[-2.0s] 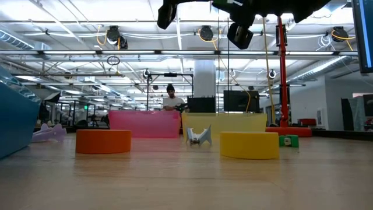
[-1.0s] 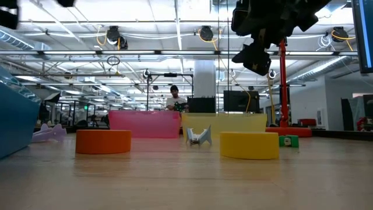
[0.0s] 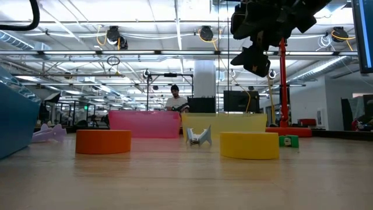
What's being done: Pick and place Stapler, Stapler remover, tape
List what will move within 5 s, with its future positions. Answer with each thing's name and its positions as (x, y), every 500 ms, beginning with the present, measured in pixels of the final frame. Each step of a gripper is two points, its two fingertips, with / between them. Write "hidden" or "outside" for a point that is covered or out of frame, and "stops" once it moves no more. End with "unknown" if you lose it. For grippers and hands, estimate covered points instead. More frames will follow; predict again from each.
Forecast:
robot's right gripper: (232, 39)/(232, 63) (232, 39)/(231, 63) (233, 40)/(232, 63) (236, 42)/(233, 64) (240, 47)/(237, 68) (241, 48)/(238, 70) (263, 66)/(255, 85) (288, 84)/(270, 96) (285, 115)/(260, 117) (295, 125)/(269, 127) (297, 144)/(270, 144)

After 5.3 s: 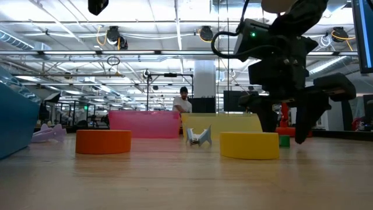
small green stapler: (282, 141) (280, 141) (267, 126) (225, 63) (185, 2) hidden hidden hidden hidden hidden hidden
robot's left gripper: outside outside (141, 1)/outside (143, 9)/outside (155, 15)/outside outside outside outside outside outside outside
robot's right gripper: (298, 151)/(271, 150) (297, 154)/(277, 152) (275, 136)/(270, 136) (211, 61)/(208, 63) outside outside outside outside outside outside/(166, 10) outside/(167, 18)

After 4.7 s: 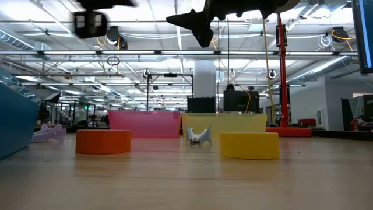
robot's left gripper: (134, 1)/outside outside outside outside outside (96, 2)/outside (117, 19)/(120, 7) (122, 27)/(125, 18) (128, 33)/(131, 25) stops
robot's right gripper: outside/(168, 19) outside/(168, 20) (171, 4)/(169, 29) (171, 4)/(169, 29) (172, 7)/(171, 32) (206, 55)/(198, 70) (278, 93)/(266, 106) outside outside outside outside

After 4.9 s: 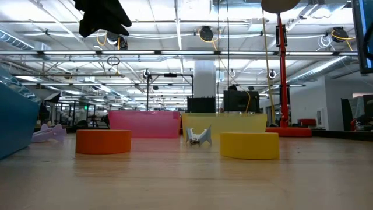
blue tape roll: hidden hidden hidden hidden (262, 2) (243, 3) (229, 1) (222, 0) (224, 0) (227, 2) (219, 3)
robot's left gripper: (129, 34)/(132, 27) (129, 34)/(132, 27) (130, 33)/(133, 25) (146, 6)/outside outside outside outside (209, 9)/(213, 7) outside outside outside
robot's right gripper: outside outside outside outside (251, 2)/(251, 6) (237, 14)/(238, 18) (223, 1)/(223, 5) outside outside (222, 5)/(223, 9) outside

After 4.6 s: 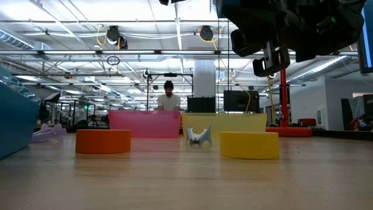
blue tape roll: (227, 2) (217, 4) (207, 6) (178, 35) (147, 88) hidden hidden hidden hidden hidden hidden
robot's left gripper: outside outside outside (154, 38)/(154, 38) (144, 88)/(145, 88) (146, 107)/(148, 108) (135, 117)/(137, 117) (135, 115)/(143, 117) (141, 71)/(149, 67) (159, 11)/outside (166, 3)/outside
robot's right gripper: (221, 6)/(222, 10) outside outside/(212, 7) outside/(221, 15) outside/(213, 22) (208, 9)/(208, 30) (209, 8)/(210, 29) (209, 8)/(210, 29) (215, 3)/(214, 26) outside/(226, 17) outside

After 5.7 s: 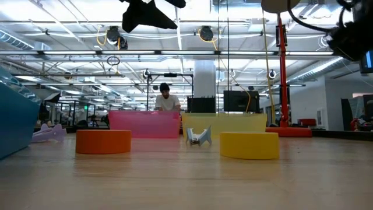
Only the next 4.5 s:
red tape roll: hidden hidden hidden hidden hidden (367, 116) (303, 69) (238, 21) (212, 4) (212, 9)
robot's left gripper: (176, 27)/(185, 7) (178, 31)/(186, 13) (177, 31)/(186, 13) (178, 31)/(186, 14) (178, 31)/(186, 14) (179, 28)/(185, 9) outside (202, 5)/outside (202, 14)/outside (200, 14)/outside
robot's right gripper: outside outside outside outside outside outside (240, 5)/(240, 9) outside outside outside

